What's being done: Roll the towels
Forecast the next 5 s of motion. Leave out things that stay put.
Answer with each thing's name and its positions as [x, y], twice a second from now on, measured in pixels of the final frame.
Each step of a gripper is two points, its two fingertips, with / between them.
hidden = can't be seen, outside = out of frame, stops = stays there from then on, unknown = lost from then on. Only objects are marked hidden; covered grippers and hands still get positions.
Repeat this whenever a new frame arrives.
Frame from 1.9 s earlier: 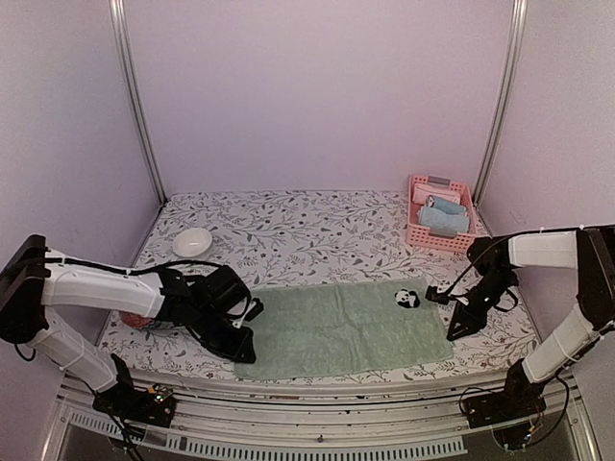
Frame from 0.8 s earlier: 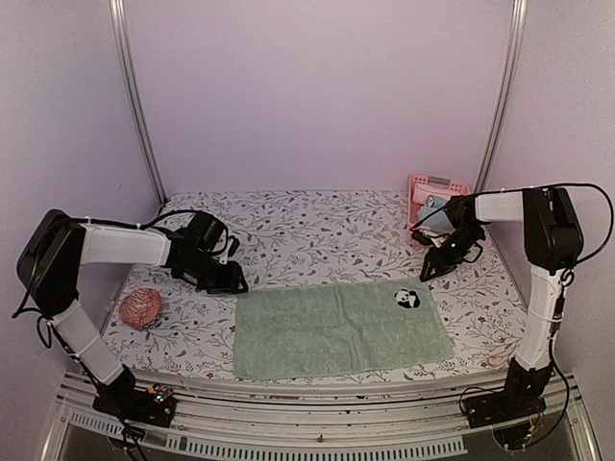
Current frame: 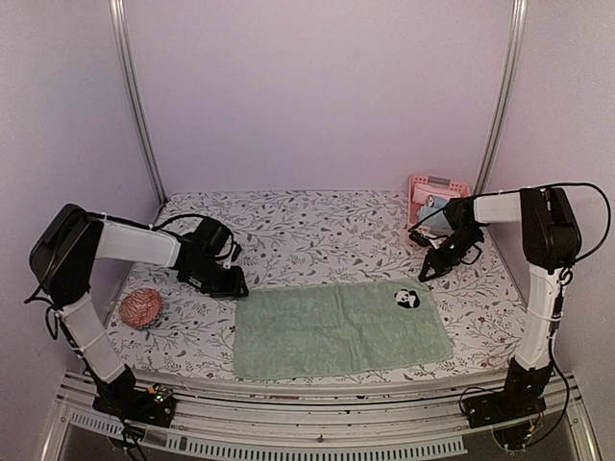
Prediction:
green panda towel: [341, 328] [341, 328] [341, 318] [342, 305] [342, 292] [342, 298] [343, 307] [343, 311] stops
robot's left gripper: [236, 294]/[247, 294] [240, 289]/[246, 289] [243, 288]/[244, 288] [245, 261]/[245, 261] [244, 243]/[244, 243] [245, 262]/[245, 262] [240, 281]/[240, 281] [239, 299]/[239, 299] [240, 317]/[240, 317] [241, 329]/[248, 330] [253, 291]/[255, 292]
robot's right gripper: [422, 279]/[423, 279] [422, 279]/[423, 279] [422, 279]/[423, 279] [431, 254]/[431, 253] [435, 241]/[435, 240] [438, 260]/[438, 259] [445, 280]/[445, 279] [448, 296]/[448, 296] [448, 312]/[448, 312] [449, 328]/[451, 321] [438, 289]/[440, 285]

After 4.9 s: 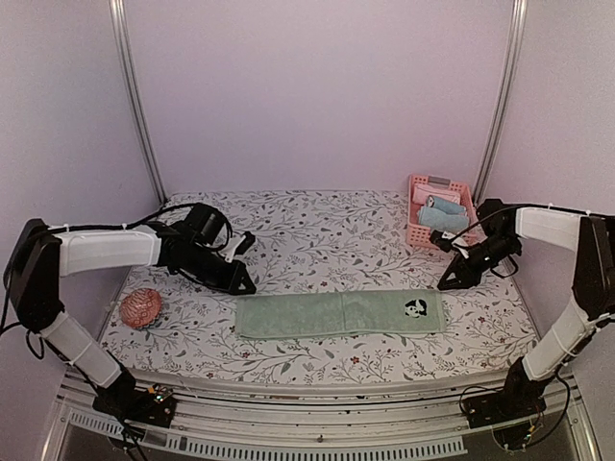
green panda towel: [341, 313] [342, 312] [346, 307] [346, 307] [346, 307] [347, 308] [350, 310] [377, 314] [377, 314] [378, 314] [391, 312]
robot's left gripper: [252, 291]/[255, 292] [252, 307]/[252, 307] [257, 302]/[257, 302] [257, 297]/[257, 297] [254, 299]/[254, 299] [256, 325]/[256, 325] [265, 344]/[265, 344] [285, 345]/[290, 347] [288, 339]/[295, 342] stops
robot's right gripper: [440, 287]/[442, 283] [434, 300]/[436, 299] [434, 282]/[437, 281] [431, 282]/[434, 281] [431, 281]/[434, 280] [433, 288]/[437, 286] [445, 315]/[448, 313] [468, 292]/[472, 291] [464, 288]/[471, 286] [464, 290]/[467, 289] [497, 286]/[497, 285]

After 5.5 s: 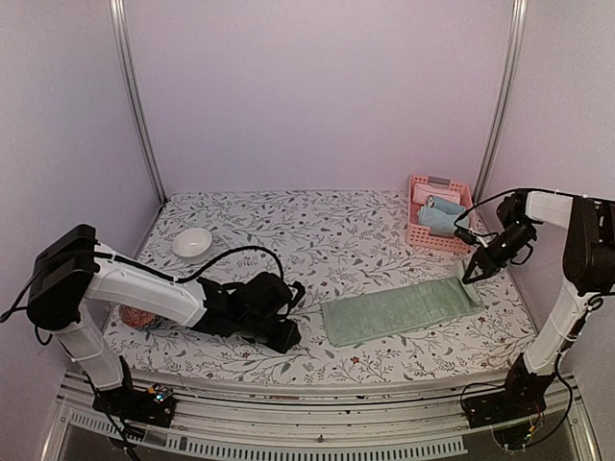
green panda towel: [404, 309] [387, 313] [380, 313] [379, 313] [376, 312] [375, 313] [375, 313] [377, 314] [379, 315] [384, 318] [375, 315]
robot's left gripper: [292, 336]/[299, 340] [292, 335]/[300, 338] [293, 339]/[301, 342] [300, 337]/[308, 339] [310, 334]/[317, 337] [315, 333]/[322, 335] [305, 330]/[312, 332] [328, 285]/[337, 287] [328, 311]/[336, 313] [339, 324]/[347, 326] [331, 315]/[338, 317]
robot's right gripper: [465, 281]/[466, 281] [417, 296]/[417, 296] [386, 296]/[387, 296] [366, 300]/[366, 300] [357, 296]/[357, 296] [350, 302]/[352, 302] [363, 291]/[366, 291] [402, 294]/[406, 291] [420, 312]/[423, 309] [428, 317]/[431, 314] [429, 332]/[431, 329]

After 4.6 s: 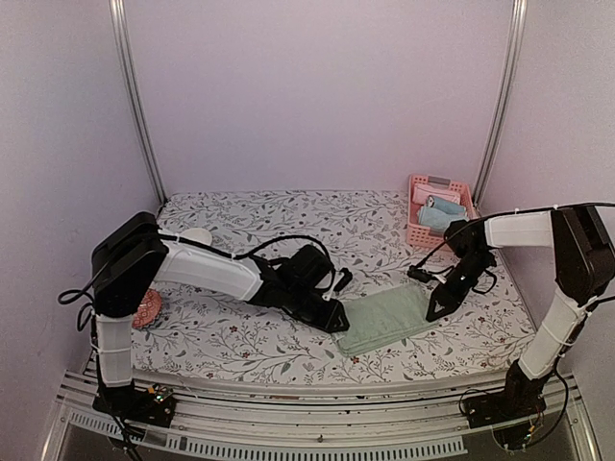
green panda towel: [385, 319] [374, 314] [365, 307] [365, 307] [366, 309] [354, 299] [352, 300] [349, 301] [347, 301] stops
robot's left gripper: [340, 326]/[348, 328] [325, 305]/[332, 307] [298, 249]/[306, 251] [332, 311]/[332, 311] [327, 327]/[327, 327] [310, 280]/[314, 280] [289, 246]/[314, 261] [313, 292]/[324, 299] [336, 315]/[345, 328] [355, 329]/[359, 339] [349, 334]/[353, 344]
robot's right gripper: [429, 318]/[432, 315] [422, 333]/[424, 329] [374, 285]/[376, 280] [412, 296]/[415, 293] [417, 313]/[420, 309] [383, 327]/[385, 322] [386, 272]/[397, 252] [362, 278]/[370, 270] [358, 281]/[367, 273] [412, 255]/[419, 240] [415, 272]/[422, 254]

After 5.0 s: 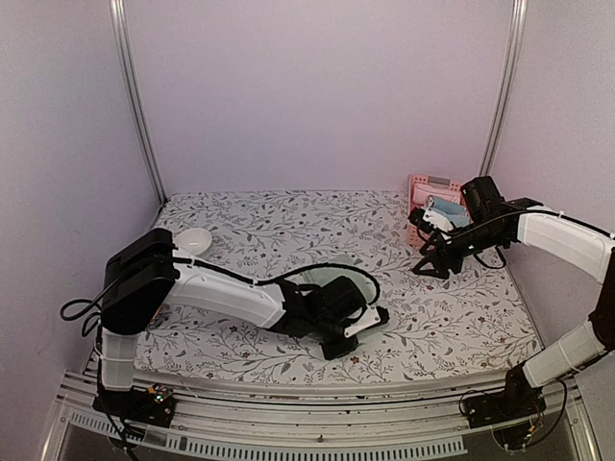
green panda towel: [344, 299] [343, 298] [343, 298] [343, 300] [343, 303] [343, 306] [343, 315] stops
robot's left gripper: [350, 336]/[353, 345] [343, 332]/[347, 344] [343, 336]/[344, 337] [342, 339]/[342, 340] [343, 342]/[344, 342] [340, 343]/[340, 343] [336, 348]/[336, 348] [334, 342]/[334, 342] [300, 331]/[305, 334] [348, 337]/[349, 352] [342, 344]/[342, 359]
robot's right gripper: [414, 270]/[421, 252] [415, 278]/[421, 260] [405, 330]/[405, 315] [380, 349]/[376, 330] [369, 346]/[367, 331] [367, 344]/[366, 342] [367, 355]/[367, 354] [367, 348]/[367, 347] stops

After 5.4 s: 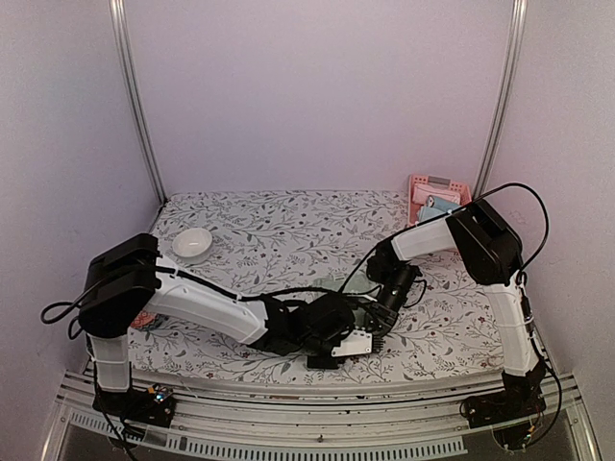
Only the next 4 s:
green panda towel: [344, 315] [343, 316] [340, 319] [334, 324] [331, 325] [330, 326] [330, 326] [332, 324] [333, 322]
robot's left gripper: [344, 340]/[344, 353] [344, 347]/[344, 351] [338, 357]/[339, 360] [334, 357]/[335, 359] [334, 357]/[335, 358] [334, 357]/[335, 358] [334, 357]/[336, 358] [309, 341]/[313, 344] [296, 340]/[302, 353]
robot's right gripper: [365, 349]/[365, 349] [371, 334]/[371, 333] [362, 322]/[364, 320] [399, 283]/[399, 272] [368, 344]/[363, 327] [352, 357]/[348, 341] [345, 359]/[341, 349] [341, 357]/[341, 355] [344, 349]/[344, 349]

